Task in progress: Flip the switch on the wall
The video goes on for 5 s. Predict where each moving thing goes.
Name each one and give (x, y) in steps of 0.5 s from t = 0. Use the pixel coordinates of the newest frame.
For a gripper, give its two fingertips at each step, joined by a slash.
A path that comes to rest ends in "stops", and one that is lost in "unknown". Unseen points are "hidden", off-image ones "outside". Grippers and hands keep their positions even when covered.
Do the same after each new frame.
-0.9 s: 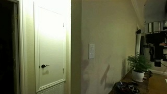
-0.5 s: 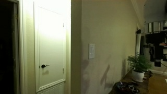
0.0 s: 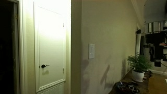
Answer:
gripper: (153, 62)/(157, 66) (144, 61)/(146, 66) (129, 60)/(128, 63) (119, 57)/(116, 59) (119, 57)/(115, 59) (113, 59)/(109, 60) (103, 57)/(99, 58) (97, 52)/(96, 52) (94, 50)/(94, 49) (93, 50)/(93, 50) (93, 50)/(92, 50)

